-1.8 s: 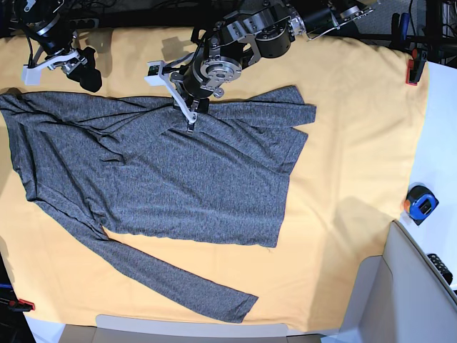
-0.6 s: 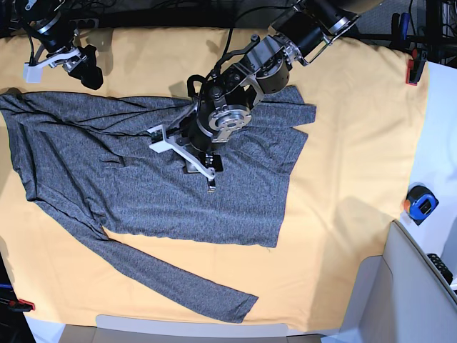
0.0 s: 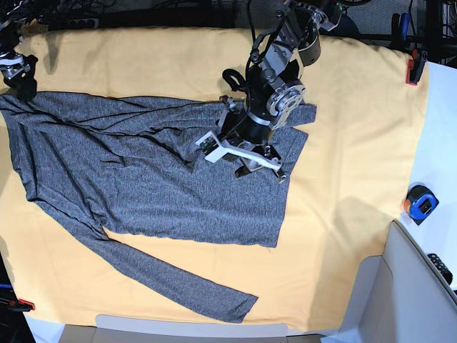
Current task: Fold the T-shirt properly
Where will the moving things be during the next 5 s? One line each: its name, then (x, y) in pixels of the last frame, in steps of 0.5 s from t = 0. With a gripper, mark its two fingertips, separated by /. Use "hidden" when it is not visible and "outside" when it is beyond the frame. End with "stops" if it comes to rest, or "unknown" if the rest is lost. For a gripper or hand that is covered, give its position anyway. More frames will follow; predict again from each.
robot's left gripper: (241, 172)/(231, 157) (252, 136)/(242, 121) (253, 125)/(244, 110) (269, 124)/(258, 110) (323, 120)/(308, 112) (324, 105)/(308, 99) (305, 100)/(291, 96) (297, 112)/(285, 111) (298, 119)/(283, 118) (288, 125)/(276, 126) (286, 122)/(285, 122)
robot's right gripper: (35, 93)/(23, 84) (22, 86)/(20, 71) (19, 104)/(17, 88) (20, 117)/(19, 101) (23, 105)/(23, 103) (25, 105)/(25, 103) (25, 102)/(25, 100) (25, 100)/(25, 98) stops

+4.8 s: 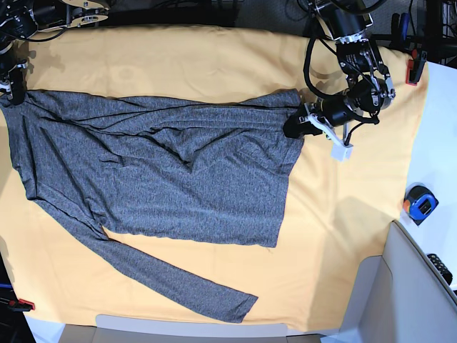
grey long-sleeved T-shirt: (155, 179) (156, 164) (157, 150) (156, 138) (155, 130) stops
robot's left gripper: (283, 123)/(281, 123) (298, 107)/(297, 107) (318, 80)/(317, 80) (318, 61)/(317, 61) (319, 50)/(318, 50) (320, 47)/(318, 47) (322, 47)/(316, 48) (347, 47)/(337, 47) (342, 36)/(330, 31) (323, 36)/(311, 28) (336, 44)/(324, 37)
robot's right gripper: (25, 100)/(25, 98) (25, 87)/(25, 86) (18, 62)/(18, 61) (17, 51)/(17, 49) (16, 48)/(16, 47) (16, 46)/(16, 45) (15, 46)/(13, 38) (17, 39)/(14, 28) stops

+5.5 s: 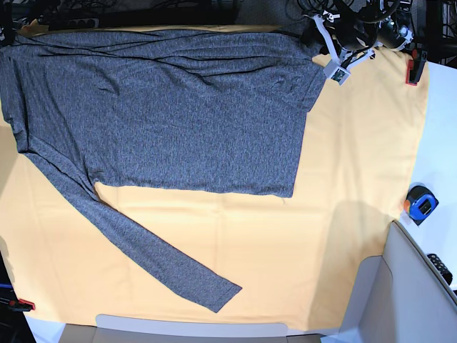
robot's left gripper: (319, 39)/(306, 32) (314, 35)/(313, 35) (314, 53)/(312, 52) (328, 76)/(327, 75) (331, 85)/(319, 79) (331, 84)/(319, 78) (330, 83)/(318, 77) (357, 114)/(344, 110) (329, 165)/(319, 165) (301, 178)/(293, 181) (284, 179)/(277, 181)
robot's right gripper: (18, 38)/(14, 27) (18, 38)/(15, 27) (18, 38)/(15, 27) (18, 38)/(15, 27) (17, 38)/(12, 25) (23, 21)/(15, 6) outside outside (24, 156)/(1, 153) stops

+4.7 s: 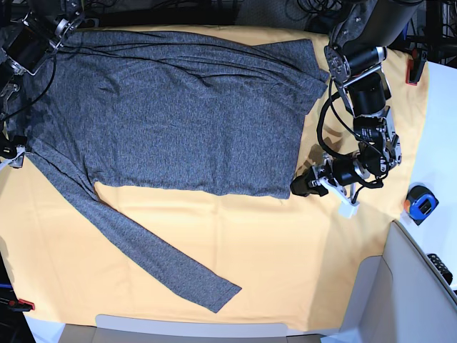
robot's left gripper: (296, 179)/(289, 182) (280, 179)/(272, 181) (276, 179)/(268, 181) (272, 176)/(271, 176) (284, 166)/(283, 166) (283, 164)/(283, 164) (283, 165)/(282, 165) (283, 165)/(283, 165) (283, 165)/(283, 165) (284, 166)/(283, 166) (295, 168)/(294, 168)
robot's right gripper: (23, 156)/(1, 153) (28, 155)/(6, 151) (31, 154)/(10, 150) (35, 154)/(13, 150) (36, 154)/(15, 150) (46, 160)/(23, 156) (53, 157)/(31, 152) (55, 157)/(40, 153) (49, 147)/(48, 147) (43, 140)/(42, 140) (32, 149)/(31, 149)

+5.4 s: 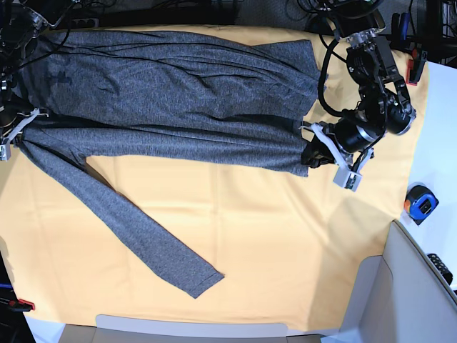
grey long-sleeved T-shirt: (148, 117) (145, 105) (143, 99) (143, 97) (143, 96) (143, 96) (143, 96) (143, 96) (143, 96) (143, 96) (145, 92)
robot's left gripper: (303, 161)/(302, 161) (304, 132)/(303, 132) (304, 114)/(303, 113) (307, 100)/(305, 99) (313, 99)/(303, 95) (313, 113)/(303, 108) (314, 119)/(304, 114) (314, 121)/(303, 116) stops
robot's right gripper: (23, 136)/(22, 136) (14, 105)/(12, 105) (15, 88)/(14, 88) (27, 71)/(26, 71) (31, 73)/(14, 73) (2, 123)/outside (61, 155)/(46, 152) (71, 165)/(57, 159) (88, 165)/(74, 160) (88, 153)/(80, 151) (79, 153)/(77, 154)

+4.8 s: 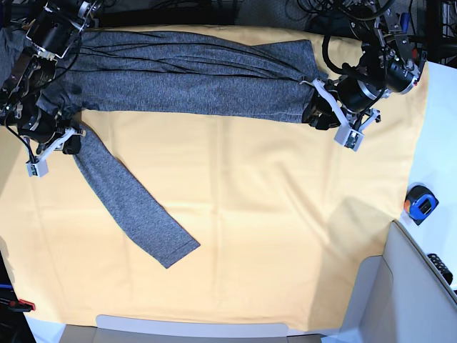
grey long-sleeved T-shirt: (143, 95) (147, 89) (150, 87) (152, 86) (152, 85) (152, 85) (152, 85) (153, 85) (153, 82) (156, 78) (156, 76)
robot's left gripper: (313, 122)/(303, 117) (312, 121)/(301, 116) (310, 120)/(299, 115) (309, 120)/(299, 115) (309, 120)/(299, 115) (309, 120)/(299, 115) (309, 119)/(298, 114) (309, 120)/(299, 115) (310, 122)/(300, 118) (310, 126)/(302, 122) (338, 134)/(330, 131)
robot's right gripper: (83, 146)/(81, 145) (95, 129)/(93, 130) (113, 82)/(111, 83) (144, 72)/(143, 73) (150, 64)/(137, 72) (142, 126)/(120, 133) (135, 177)/(120, 169) (170, 187)/(156, 180) (181, 169)/(180, 169) (241, 127)/(240, 128) (283, 90)/(283, 91)

